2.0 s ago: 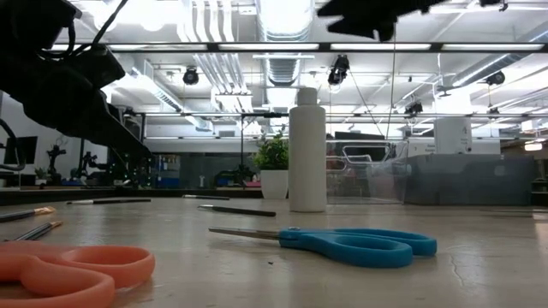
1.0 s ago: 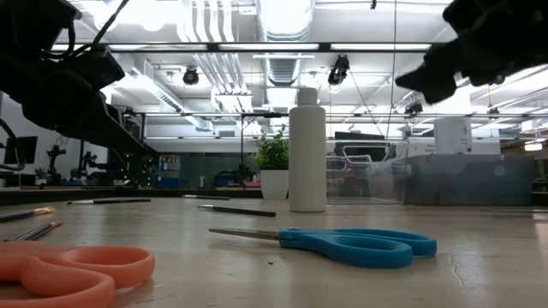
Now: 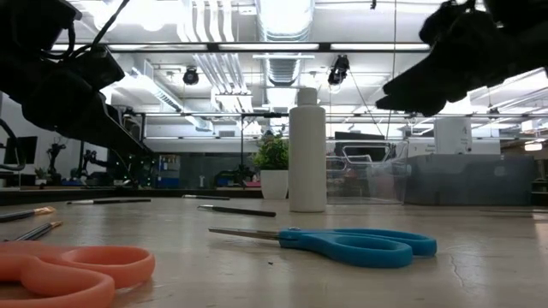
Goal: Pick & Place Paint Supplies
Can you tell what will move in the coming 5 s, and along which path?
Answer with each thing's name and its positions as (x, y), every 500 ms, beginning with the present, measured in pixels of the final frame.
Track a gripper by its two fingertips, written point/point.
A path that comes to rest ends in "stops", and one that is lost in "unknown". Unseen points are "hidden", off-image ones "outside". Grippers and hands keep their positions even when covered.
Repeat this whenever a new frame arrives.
robot's right gripper: (382, 91)/(375, 105) (335, 105)/(336, 112) (314, 119)/(320, 122) (306, 123)/(313, 127) (290, 123)/(297, 128) (289, 122)/(295, 127) (290, 123)/(295, 126) (290, 125)/(295, 128) (290, 125)/(295, 128) (290, 125)/(295, 128) (291, 119)/(295, 123)

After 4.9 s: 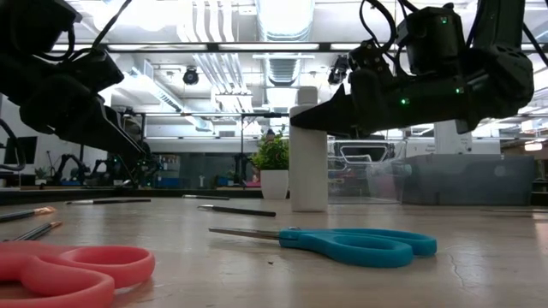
white plastic bottle: (309, 151) (332, 128) (354, 105) (377, 82) (390, 78) (402, 88) (405, 102) (421, 126) (424, 140) (427, 156) (426, 163)
robot's right gripper: (291, 121)/(295, 124) (293, 90)/(298, 95) (316, 63)/(322, 66) (355, 65)/(362, 62) (369, 57)/(378, 53) (377, 78)/(386, 73) (380, 98)/(388, 92) (398, 130)/(402, 124) (401, 147)/(403, 143) (402, 165)/(401, 161) (401, 167)/(399, 164)

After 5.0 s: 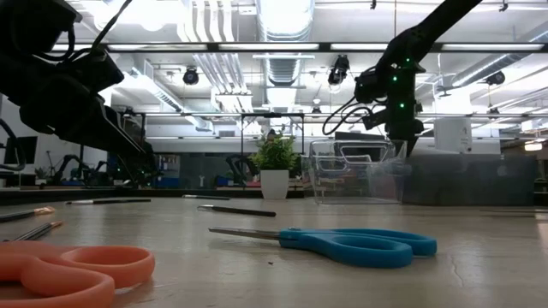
robot's right gripper: (401, 167)/(399, 164) (401, 167)/(399, 165) (403, 169)/(400, 167) (401, 170)/(398, 166) (400, 169)/(398, 165) (396, 151)/(395, 147) (370, 104)/(374, 102) (342, 75)/(347, 77) (334, 60)/(337, 63) (342, 43)/(340, 49) (343, 59)/(338, 67)

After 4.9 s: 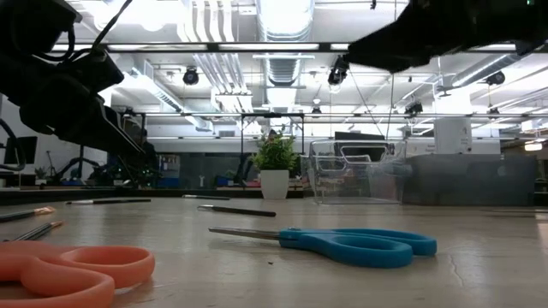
robot's right gripper: (347, 51)/(342, 59) (289, 61)/(294, 77) (247, 93)/(264, 100) (248, 97)/(265, 103) (245, 135)/(260, 139) (217, 175)/(241, 173) (223, 206)/(246, 201) (228, 215)/(250, 210) (238, 218)/(246, 216) (243, 221)/(244, 220) (243, 220)/(244, 219)

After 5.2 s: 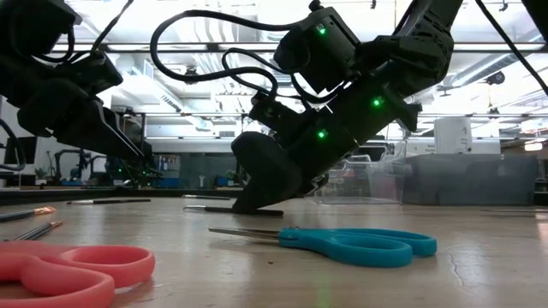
black paintbrush: (234, 210) (239, 210) (242, 210) (248, 207) (254, 191) (282, 152) (314, 118) (366, 109) (417, 112) (433, 118) (449, 123)
robot's right gripper: (244, 220)/(244, 220) (246, 216)/(246, 216) (248, 214)/(249, 214) (252, 208)/(252, 208) (250, 192)/(251, 192) (267, 163)/(268, 163) (316, 115)/(316, 115) (364, 107)/(364, 107) (427, 113)/(427, 113) (480, 127)/(480, 127) (478, 127)/(478, 127)

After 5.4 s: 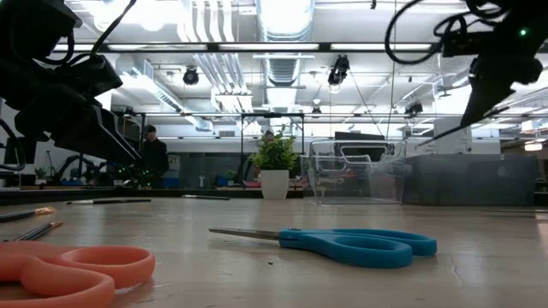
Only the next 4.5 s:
black paintbrush: (462, 127) (465, 88) (470, 102) (460, 135) (471, 159) (467, 165) (473, 191) (475, 201) stops
robot's right gripper: (464, 125)/(464, 125) (471, 80)/(470, 80) (478, 94)/(477, 94) (462, 134)/(462, 134) (472, 157)/(471, 157) (472, 161)/(471, 161) (474, 163)/(466, 159) (473, 162)/(466, 159) (470, 159)/(462, 155) (439, 124)/(434, 121)

